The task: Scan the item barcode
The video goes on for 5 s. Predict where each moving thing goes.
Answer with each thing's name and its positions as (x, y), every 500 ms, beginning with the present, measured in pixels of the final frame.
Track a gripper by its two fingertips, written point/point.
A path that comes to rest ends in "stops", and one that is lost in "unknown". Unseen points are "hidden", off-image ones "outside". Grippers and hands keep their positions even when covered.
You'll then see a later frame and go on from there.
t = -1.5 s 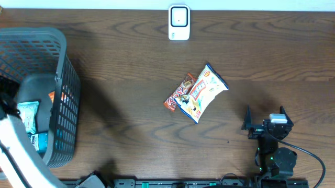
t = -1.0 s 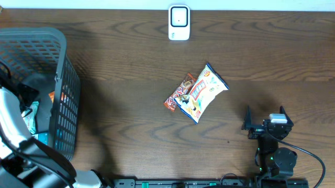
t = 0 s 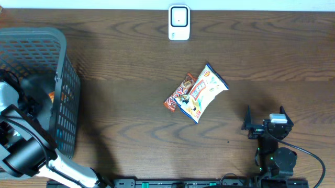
light teal wipes packet: hidden hidden (38, 38) (83, 46) (159, 58) (158, 84) (155, 91) stops
robot's left gripper: (28, 122)/(29, 121) (21, 86)/(22, 85) (14, 47)/(15, 46) (112, 44)/(113, 44) (160, 66)/(161, 66) (159, 91)/(164, 90) (145, 87)/(169, 87) (109, 64)/(142, 63) (33, 81)/(69, 63) outside/(23, 63) outside/(2, 67)

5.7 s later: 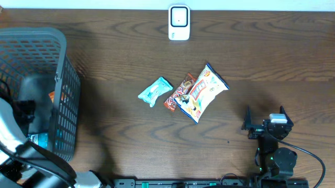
blue Listerine bottle: (30, 144) hidden hidden hidden (48, 65) (101, 59) (144, 67) (170, 86) (174, 97) stops
small orange box: (58, 97) (58, 97) (58, 97) (62, 96) (68, 96) hidden (68, 96) stops
grey plastic basket: (27, 99) (27, 99) (27, 99) (31, 99) (38, 99) stops
white snack bag: (202, 93) (202, 93) (202, 93) (202, 93) (202, 93) (202, 93) (202, 93) (202, 93) (203, 93) (206, 92) (209, 90)
robot's left gripper: (26, 144)/(31, 117) (43, 153)/(44, 129) (43, 147)/(44, 132) (41, 116)/(43, 100) (52, 74)/(61, 58) (99, 68)/(115, 59) (138, 77)/(157, 75) (162, 93)/(179, 94) (165, 103)/(180, 105) (164, 104)/(186, 107) (152, 93)/(179, 96)

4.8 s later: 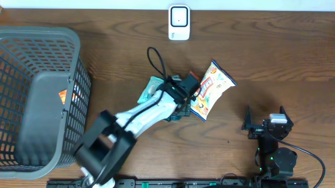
robot's left gripper: (159, 105)/(182, 108) (128, 80)/(159, 79) (72, 87)/(106, 76) (66, 92)/(100, 80) (67, 85)/(101, 73) (17, 86)/(50, 61) (18, 99)/(39, 73) (48, 99)/(70, 83) (63, 100)/(74, 93) (62, 93)/(65, 91) (38, 67)/(41, 64)

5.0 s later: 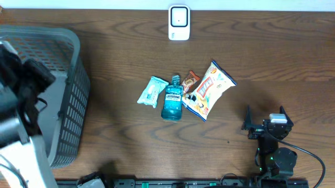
small orange box: hidden (111, 69) hidden hidden hidden hidden hidden hidden hidden (148, 61) (148, 61)
robot's left gripper: (38, 67)/(41, 64) (121, 68)/(124, 68) (157, 76)/(161, 76) (172, 84)/(174, 84) (173, 86)/(175, 86) (172, 83)/(175, 84) (163, 81)/(180, 84) (159, 81)/(182, 84) (141, 31)/(173, 31) (57, 6)/(111, 2) (13, 34)/(72, 26)

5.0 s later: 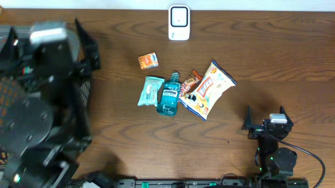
robot's left gripper: (13, 34)/(72, 26) outside/(34, 86) outside/(27, 124) outside/(22, 156) outside outside outside (17, 120)/(39, 110) (37, 111)/(62, 97) (41, 108)/(71, 96) (46, 106)/(80, 96)

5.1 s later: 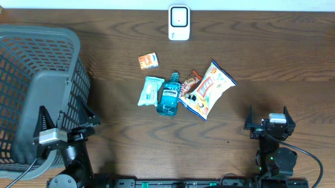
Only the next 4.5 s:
robot's left gripper: (46, 106)/(80, 96) (47, 106)/(80, 96) (65, 99)/(102, 98) (57, 96)/(95, 94) (96, 87)/(128, 99) (104, 90)/(132, 101) (110, 100)/(135, 108) (114, 115)/(137, 121) (114, 120)/(137, 126) (112, 117)/(136, 125)
robot's right gripper: (252, 106)/(282, 107) (246, 104)/(270, 107) (244, 104)/(265, 107) (235, 107)/(255, 108) (230, 111)/(248, 114) (228, 110)/(245, 110) (226, 110)/(244, 110) (225, 111)/(243, 110) (214, 122)/(227, 112) (213, 125)/(224, 115)

